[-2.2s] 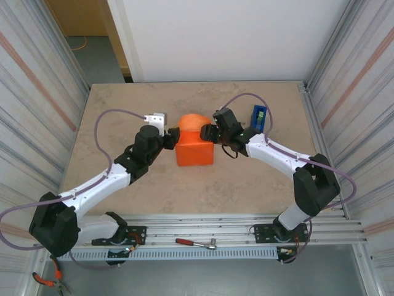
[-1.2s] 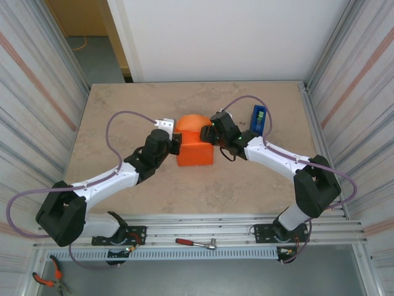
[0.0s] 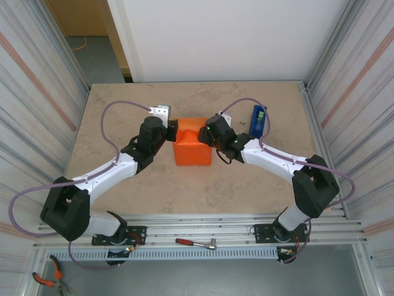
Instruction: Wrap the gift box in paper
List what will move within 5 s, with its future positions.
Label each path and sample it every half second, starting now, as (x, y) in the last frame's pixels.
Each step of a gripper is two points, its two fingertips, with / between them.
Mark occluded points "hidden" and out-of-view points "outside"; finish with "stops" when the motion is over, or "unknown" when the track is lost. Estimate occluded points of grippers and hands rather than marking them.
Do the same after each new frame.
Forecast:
robot's left gripper: (168, 118)/(174, 119) (167, 113)/(176, 115) (159, 127)/(172, 128) (166, 130)/(181, 131) (174, 129)/(188, 131) stops
robot's right gripper: (203, 134)/(215, 137) (203, 133)/(215, 136) (203, 133)/(215, 137) (203, 133)/(215, 137) (203, 133)/(215, 137) (203, 135)/(216, 138) (213, 135)/(227, 138) (210, 134)/(223, 135) (208, 130)/(216, 131) (207, 131)/(215, 131) (233, 129)/(233, 129)

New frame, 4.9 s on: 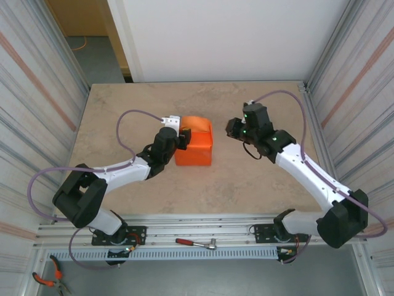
robot's left gripper: (176, 127)/(187, 129) (176, 127)/(187, 129) (176, 127)/(187, 128) (176, 127)/(187, 128) (176, 127)/(187, 128) (176, 127)/(187, 129) (169, 125)/(181, 126) (153, 125)/(165, 124) (167, 134)/(178, 136) (177, 132)/(178, 132) (175, 128)/(180, 129)
robot's right gripper: (228, 125)/(231, 126) (223, 133)/(223, 133) (213, 129)/(213, 129) (208, 130)/(209, 130) (204, 132)/(205, 132) (202, 136)/(202, 136) stops

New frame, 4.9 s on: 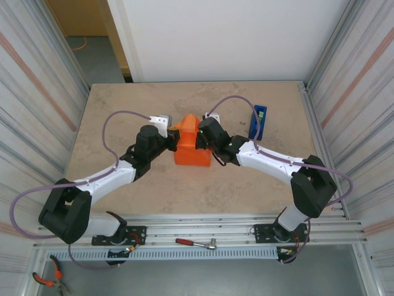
robot's left gripper: (178, 129)/(179, 130) (160, 118)/(160, 118) (169, 125)/(169, 125) (181, 131)/(182, 131) (186, 133)/(187, 133) (187, 134)/(187, 134) (187, 135)/(191, 134) (188, 135)/(193, 134) (189, 134)/(195, 135) stops

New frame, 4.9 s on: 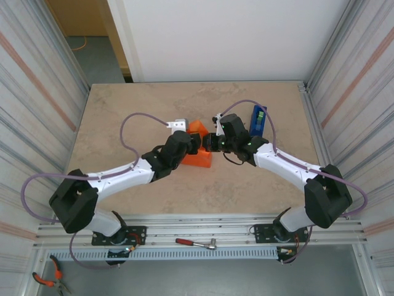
robot's left gripper: (188, 136)/(197, 136) (186, 137)/(194, 136) (186, 137)/(194, 136) (187, 135)/(196, 135) (187, 135)/(196, 136) (187, 135)/(196, 136) (187, 136)/(195, 136) (187, 136)/(195, 136) (177, 132)/(186, 131) (170, 110)/(177, 108) (188, 110)/(190, 110)
robot's right gripper: (203, 141)/(203, 141) (202, 142)/(202, 142) (200, 144)/(201, 144) (201, 144)/(201, 144) (219, 125)/(220, 125) (202, 126)/(203, 127) (198, 133)/(198, 133) (201, 137)/(201, 137) stops

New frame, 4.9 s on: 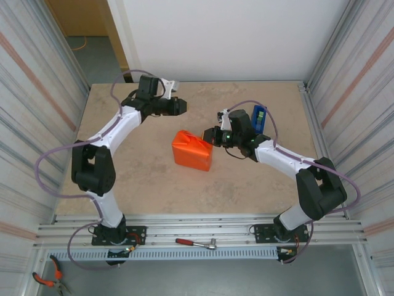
robot's left gripper: (185, 107)/(188, 107) (195, 124)/(195, 124) (194, 131)/(194, 131) (191, 136)/(191, 137) (189, 143)/(189, 144) (189, 144)/(189, 144) (185, 136)/(186, 136) (189, 129)/(189, 129) (187, 141)/(188, 141) stops
robot's right gripper: (202, 137)/(202, 137) (202, 137)/(202, 137) (202, 136)/(202, 137) (202, 137)/(202, 137) (202, 138)/(202, 138) (194, 143)/(194, 143) (193, 150)/(194, 150) (194, 149)/(194, 149) (194, 149)/(194, 149) (198, 148)/(199, 148) (200, 173)/(200, 173)

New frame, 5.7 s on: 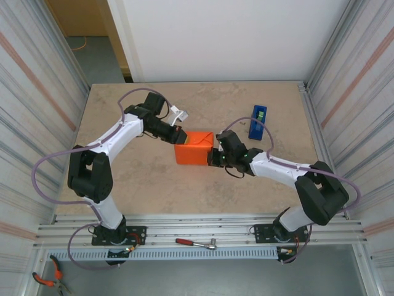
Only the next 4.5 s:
robot's left gripper: (188, 142)/(188, 142) (189, 140)/(189, 140) (189, 139)/(190, 140) (189, 139)/(190, 139) (189, 139)/(190, 139) (189, 139)/(190, 139) (186, 134)/(190, 135) (168, 118)/(184, 124) (171, 109)/(179, 113) (187, 130)/(187, 130)
robot's right gripper: (209, 157)/(209, 157) (208, 146)/(209, 146) (216, 137)/(216, 138) (196, 111)/(196, 111) (191, 123)/(191, 123) (195, 131)/(195, 131) stops

